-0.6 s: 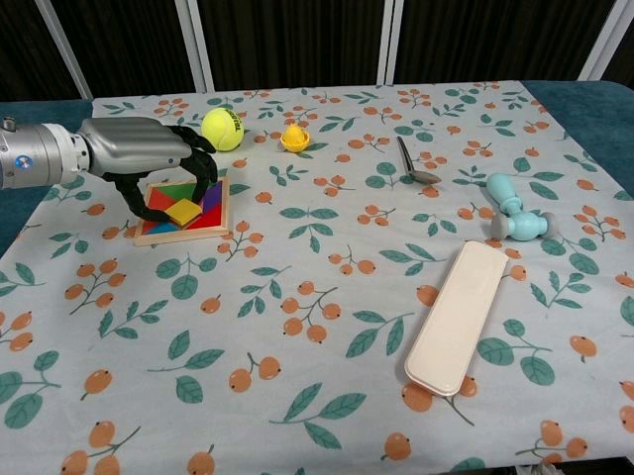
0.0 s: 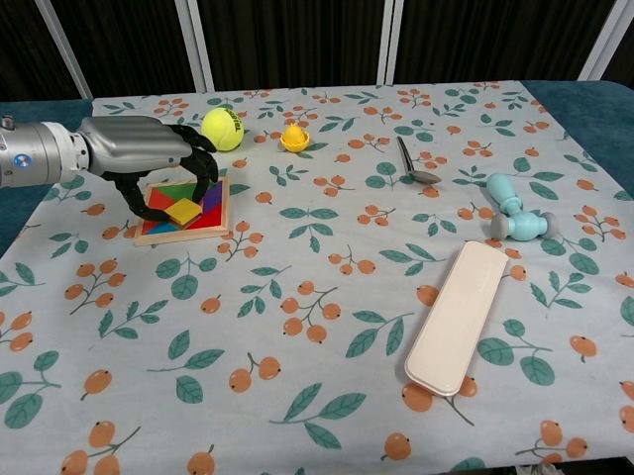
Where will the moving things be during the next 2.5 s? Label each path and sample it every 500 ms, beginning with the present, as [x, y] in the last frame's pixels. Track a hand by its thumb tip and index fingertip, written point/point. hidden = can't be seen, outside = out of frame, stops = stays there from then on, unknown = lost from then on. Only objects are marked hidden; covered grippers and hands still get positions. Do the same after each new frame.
five-fingered robot hand: [166, 218]/[196, 200] [166, 220]/[197, 203] [166, 220]/[197, 203] [166, 220]/[198, 204] [167, 207]/[208, 182] [166, 184]/[218, 147]

